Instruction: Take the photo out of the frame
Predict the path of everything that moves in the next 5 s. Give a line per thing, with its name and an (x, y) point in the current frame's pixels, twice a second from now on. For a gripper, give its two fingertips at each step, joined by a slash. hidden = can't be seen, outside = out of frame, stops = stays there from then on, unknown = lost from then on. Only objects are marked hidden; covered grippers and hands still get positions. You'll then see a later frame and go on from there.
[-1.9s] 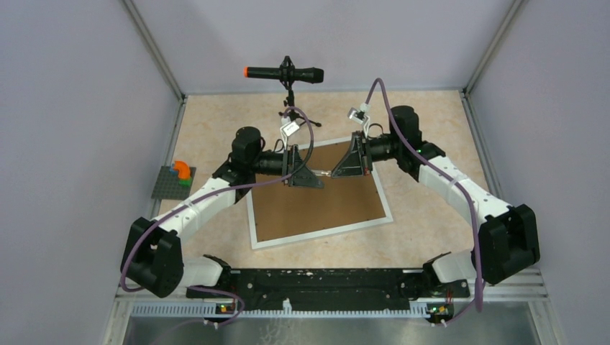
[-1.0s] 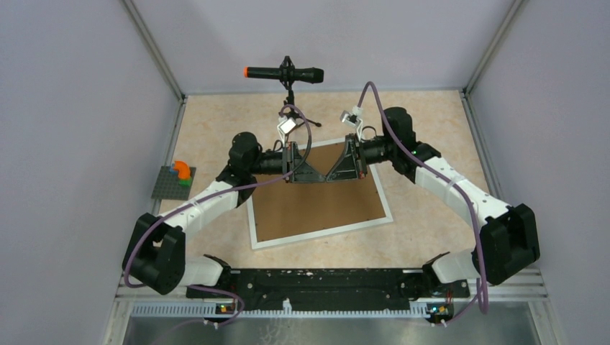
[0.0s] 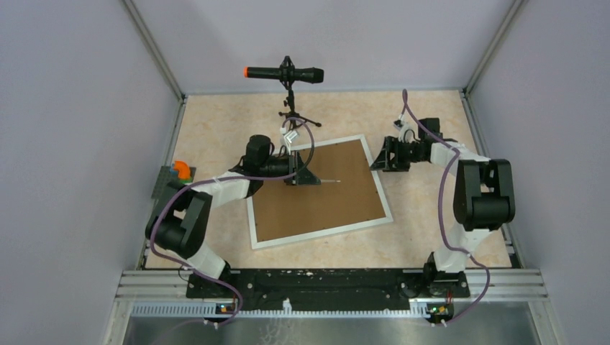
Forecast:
white picture frame with brown backing: (313, 190) (311, 191) (304, 196) (298, 202) (293, 208) (290, 210) stops
robot's right gripper: (371, 168)/(382, 169) (366, 161)/(371, 162) (355, 177)/(358, 178) (354, 186)/(356, 187) (354, 187)/(355, 188) stops

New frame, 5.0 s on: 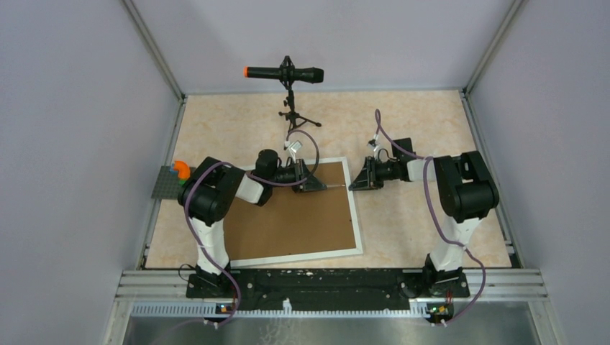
robot's left gripper: (325, 187)/(326, 186) (324, 187)/(325, 186) (325, 186)/(326, 186) (324, 186)/(325, 186) (319, 186)/(320, 186) (319, 187)/(320, 186) (322, 189)/(323, 188) (324, 188)/(325, 188) (325, 188)/(326, 187) (330, 185)/(331, 184) (335, 177)/(338, 177)
robot's right gripper: (350, 188)/(351, 189) (350, 188)/(351, 189) (350, 188)/(351, 189) (349, 189)/(350, 189) (348, 190)/(350, 190) (346, 189)/(350, 190) (345, 183)/(349, 184) (345, 183)/(348, 184) (345, 183)/(347, 184) (345, 181)/(347, 182) (347, 175)/(350, 176)

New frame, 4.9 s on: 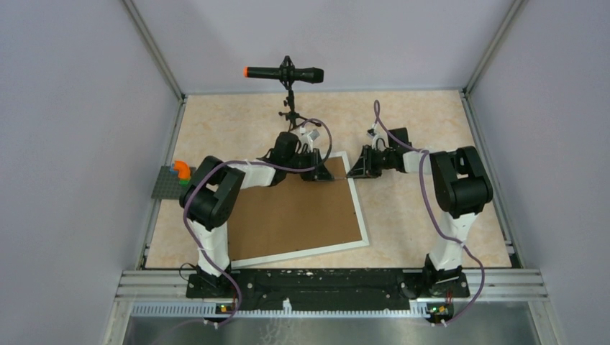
white picture frame with brown backing: (290, 207) (290, 209) (290, 210) (290, 211) (290, 210) (288, 206) (291, 196) (292, 195) (292, 195) (292, 194) (298, 191)
small clear-handled screwdriver: (334, 177) (323, 164) (312, 152) (298, 159) (293, 161) (293, 161) (294, 161) (297, 161) (296, 162) (295, 160) (311, 174)
robot's left gripper: (334, 180)/(336, 179) (337, 174)/(339, 175) (325, 152)/(327, 153) (298, 159)/(300, 160) (295, 160)/(297, 160) (294, 159)/(296, 159) (295, 159)/(297, 160) (297, 159)/(299, 159) (296, 160)/(298, 160) (295, 159)/(297, 160) (300, 161)/(302, 161)
robot's right gripper: (347, 177)/(349, 177) (347, 174)/(351, 175) (347, 168)/(357, 169) (343, 183)/(355, 180) (347, 186)/(355, 183) (350, 179)/(351, 178) (346, 162)/(349, 162) (347, 159)/(359, 157) (338, 153)/(348, 151) (342, 145)/(344, 145) (353, 144)/(362, 146)

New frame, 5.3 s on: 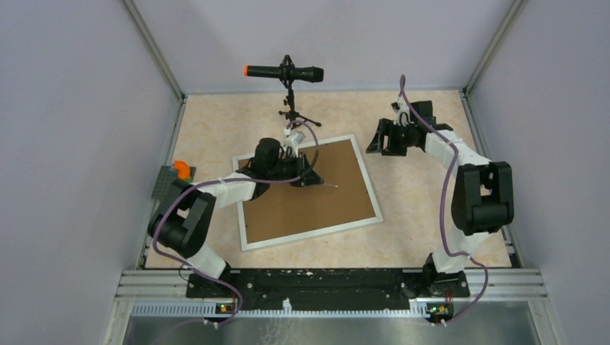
small clear-handled screwdriver: (322, 183) (339, 192) (346, 194) (350, 192) (352, 192) (354, 191) (359, 183) (348, 173) (329, 164) (312, 169) (309, 175)
robot's left gripper: (322, 181)/(324, 181) (341, 191)/(343, 191) (343, 193)/(344, 193) (347, 190)/(348, 190) (349, 190)/(350, 190) (352, 189)/(353, 189) (362, 174)/(364, 174) (370, 170)/(372, 171) (340, 146)/(342, 147) (317, 157)/(319, 158) (316, 160)/(318, 161)
robot's right gripper: (368, 151)/(381, 154) (370, 192)/(379, 194) (370, 196)/(375, 197) (371, 197)/(374, 198) (370, 197)/(373, 198) (370, 197)/(373, 197) (371, 195)/(375, 196) (372, 195)/(375, 196) (369, 186)/(379, 186) (368, 190)/(374, 189) (372, 189)/(373, 189)

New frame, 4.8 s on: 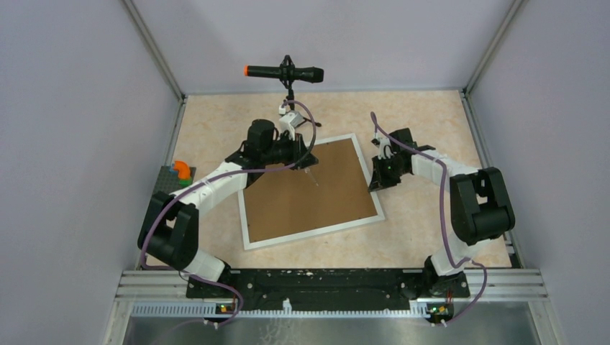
small clear-handled screwdriver: (310, 173) (310, 178) (317, 174) (319, 175) (321, 176) (322, 178) (323, 182) (322, 183) (328, 189) (329, 192) (329, 197)
robot's left gripper: (316, 160)/(318, 161) (317, 165)/(319, 166) (324, 157)/(325, 158) (325, 155)/(325, 156) (322, 158)/(324, 160) (319, 162)/(320, 165) (320, 169)/(321, 170) (320, 171)/(321, 172) (328, 178)/(329, 180) (328, 180)/(329, 182) (329, 187)/(330, 188)
robot's right gripper: (372, 189)/(373, 189) (363, 184)/(377, 181) (336, 170)/(342, 162) (322, 184)/(323, 179) (322, 182)/(322, 182) (325, 183)/(325, 183) (335, 186)/(340, 181) (372, 192)/(384, 186) (372, 201)/(383, 196) (373, 198)/(377, 196) (374, 188)/(377, 186)

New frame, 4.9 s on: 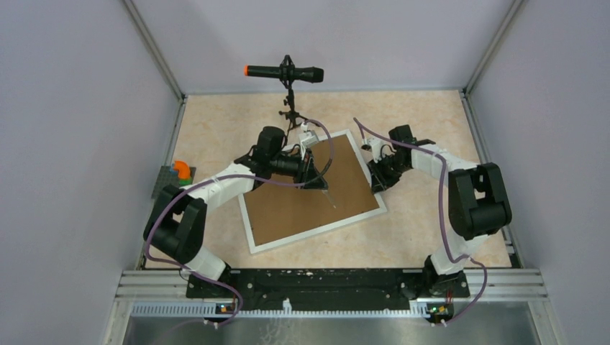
small clear-handled screwdriver: (328, 196) (340, 205) (353, 199) (356, 189) (357, 186) (357, 187) (358, 186) (360, 185) (361, 184) (357, 180) (353, 177)
robot's left gripper: (328, 185)/(329, 187) (343, 193)/(344, 194) (358, 178)/(359, 180) (356, 172)/(357, 173) (357, 176)/(357, 177) (356, 176)/(357, 176) (356, 175)/(357, 175) (355, 173)/(356, 174) (360, 175)/(361, 175) (356, 173)/(357, 173) (350, 169)/(351, 169)
robot's right gripper: (374, 191)/(377, 188) (374, 179)/(376, 177) (374, 176)/(376, 174) stops

